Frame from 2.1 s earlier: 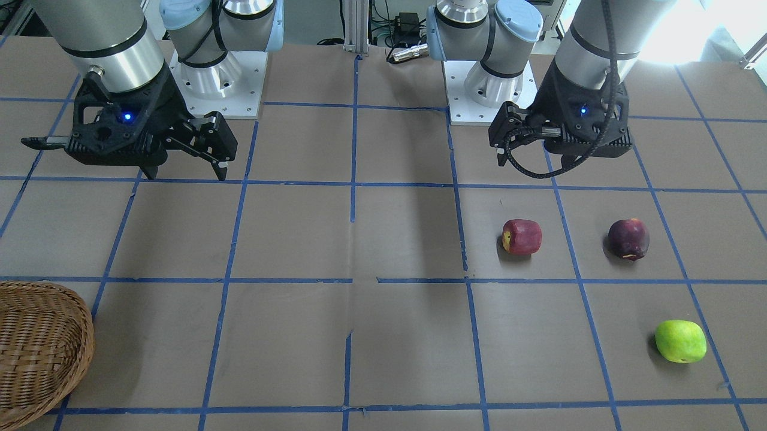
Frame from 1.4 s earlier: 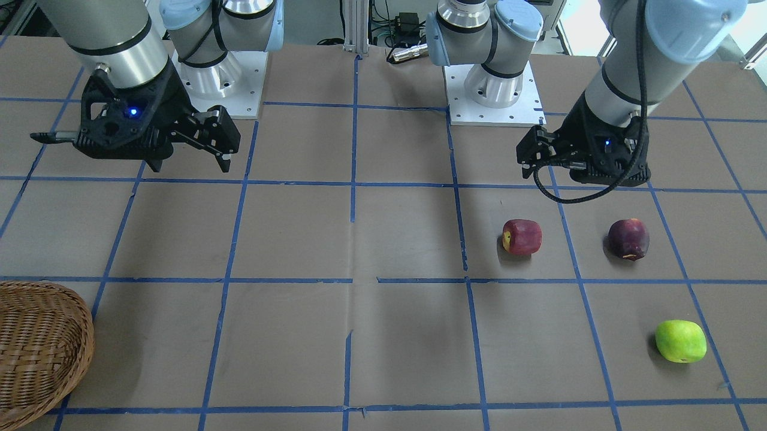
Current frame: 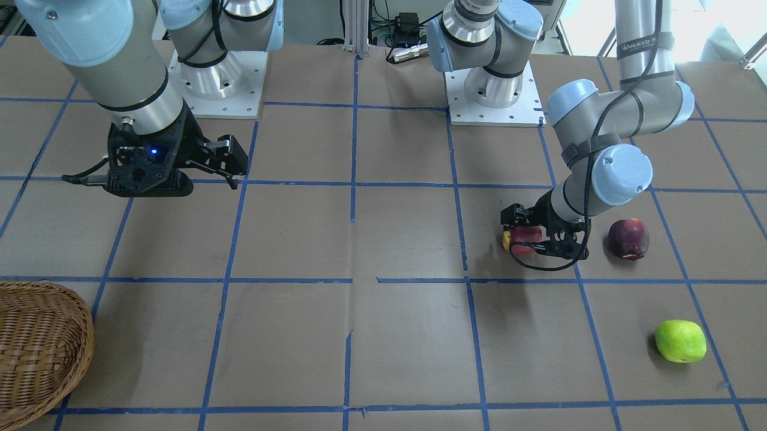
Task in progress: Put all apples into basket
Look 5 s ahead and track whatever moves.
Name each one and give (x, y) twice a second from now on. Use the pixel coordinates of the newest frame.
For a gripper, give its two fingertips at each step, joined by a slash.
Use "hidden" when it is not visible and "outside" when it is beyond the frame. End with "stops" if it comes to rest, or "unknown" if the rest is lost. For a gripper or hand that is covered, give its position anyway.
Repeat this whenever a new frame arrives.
red apple: (521, 237) (466, 241) (411, 245) (362, 249) (347, 255) (334, 260) (334, 260) (334, 260) (334, 260) (334, 260) (305, 260)
robot's left gripper: (544, 232)/(506, 227) (537, 239)/(509, 237) (462, 237)/(432, 238) (373, 245)/(341, 246) (348, 250)/(312, 250) (416, 251)/(370, 254) (591, 239)/(546, 242) (670, 242)/(629, 241) (660, 241)/(624, 239) (648, 240)/(612, 238) (645, 240)/(610, 236)
robot's right gripper: (234, 183)/(175, 185) (222, 174)/(158, 176) (220, 162)/(155, 163) (213, 153)/(147, 153) (221, 165)/(159, 165) (249, 214)/(198, 215) (310, 236)/(264, 239) (346, 256)/(301, 258) (351, 257)/(307, 258) (352, 259)/(309, 261) (342, 265)/(310, 266)

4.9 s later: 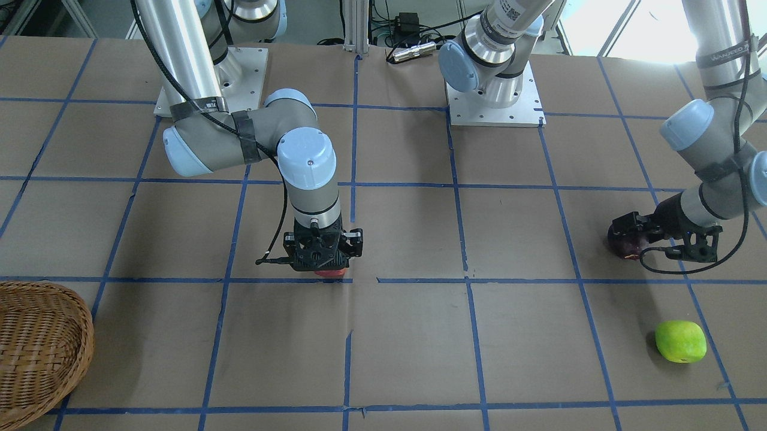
red apple: (334, 260) (233, 259) (132, 259) hidden hidden hidden (1, 382) (28, 373) (48, 366) stops
dark purple apple: (628, 238) (615, 239) (602, 240) (523, 247) (430, 254) (369, 259) (309, 263) (320, 265) (327, 266) stops
robot's left gripper: (645, 240)/(610, 236) (645, 239)/(611, 236) (629, 240)/(596, 236) (546, 244)/(510, 240) (439, 246)/(403, 248) (364, 250)/(328, 253) (327, 255)/(290, 257) (323, 255)/(282, 258) (372, 256)/(328, 259) (461, 250)/(413, 250) (565, 219)/(514, 214)
robot's right gripper: (347, 262)/(311, 264) (311, 270)/(278, 270) (167, 269)/(130, 264) (11, 270)/outside outside outside outside outside (59, 285)/(7, 302) (217, 267)/(169, 277) (319, 250)/(274, 264)

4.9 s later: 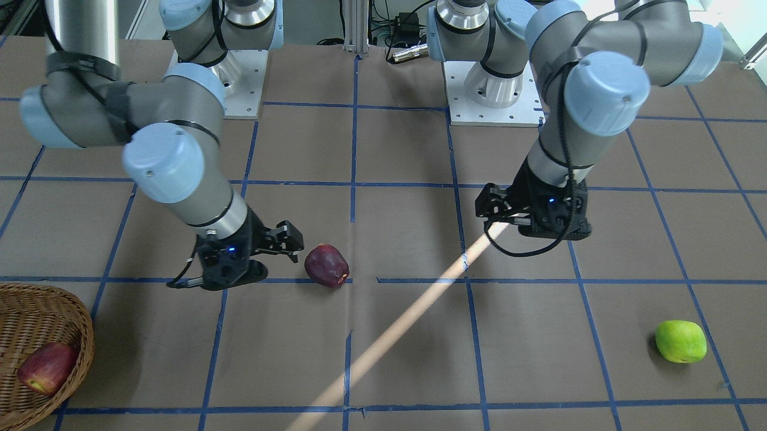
dark purple apple: (327, 266) (327, 266) (327, 266) (270, 279) (190, 297) (35, 329) hidden hidden hidden hidden hidden
green apple: (681, 341) (681, 341) (681, 341) (681, 341) (681, 341) (681, 341) (681, 341) (681, 341) (681, 341) (675, 337) (607, 317)
robot's left gripper: (540, 229)/(490, 225) (600, 204)/(550, 196) (571, 189)/(518, 181) (558, 194)/(504, 187) (576, 190)/(521, 186) (593, 208)/(540, 206) (654, 273)/(600, 265) (707, 325)/(654, 314) (713, 345)/(665, 333) (694, 347)/(654, 339) (646, 315)/(609, 313)
robot's right gripper: (295, 257)/(248, 268) (339, 244)/(300, 268) (341, 250)/(309, 280) (336, 256)/(310, 280) (246, 278)/(205, 297) (64, 314)/(5, 337) outside outside outside outside outside

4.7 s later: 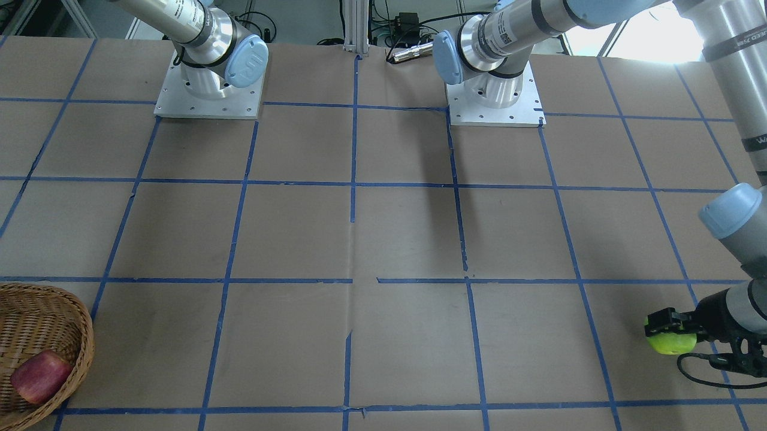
green apple: (671, 335) (559, 304) (446, 272) (348, 245) (337, 245) (334, 245) (334, 245) (335, 246) (341, 246) (299, 258) (237, 274)
robot's left gripper: (686, 339)/(647, 333) (590, 295)/(551, 295) (434, 249)/(393, 252) (363, 240)/(323, 244) (353, 241)/(312, 244) (401, 252)/(354, 253) (529, 229)/(476, 221) (567, 182)/(509, 174) (573, 167)/(514, 160) (578, 160)/(518, 154) (574, 153)/(515, 148)
robot's right gripper: outside outside (26, 175)/outside (178, 170)/(116, 172) (225, 195)/(169, 188) (235, 207)/(181, 200) (299, 238)/(252, 234) (344, 236)/(300, 243) (362, 239)/(322, 252) (360, 239)/(322, 251) (309, 260)/(266, 266)

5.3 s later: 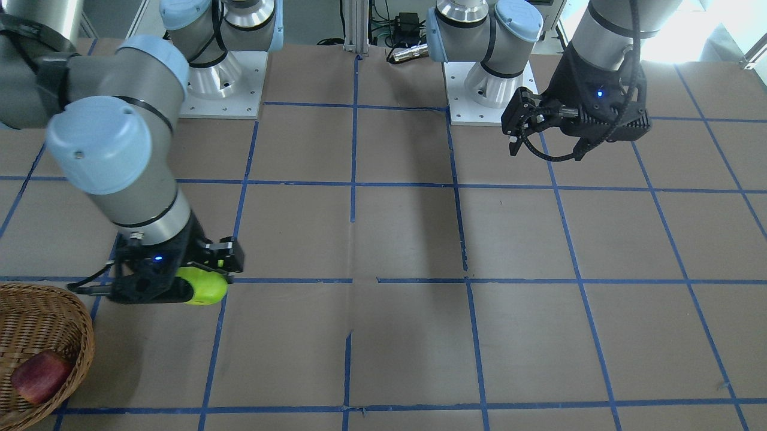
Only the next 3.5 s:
green apple: (201, 284) hidden hidden hidden hidden (2, 347) stops
robot's left gripper: (571, 157)/(513, 153) (571, 154)/(513, 153) (574, 150)/(515, 148) (574, 146)/(515, 144) (575, 144)/(516, 142) (576, 146)/(517, 145) (577, 145)/(517, 144) (582, 140)/(521, 139)
robot's right gripper: (230, 277)/(179, 279) (61, 321)/outside (4, 335)/outside (0, 335)/outside outside (66, 200)/outside (196, 156)/(130, 167) (219, 156)/(153, 167)

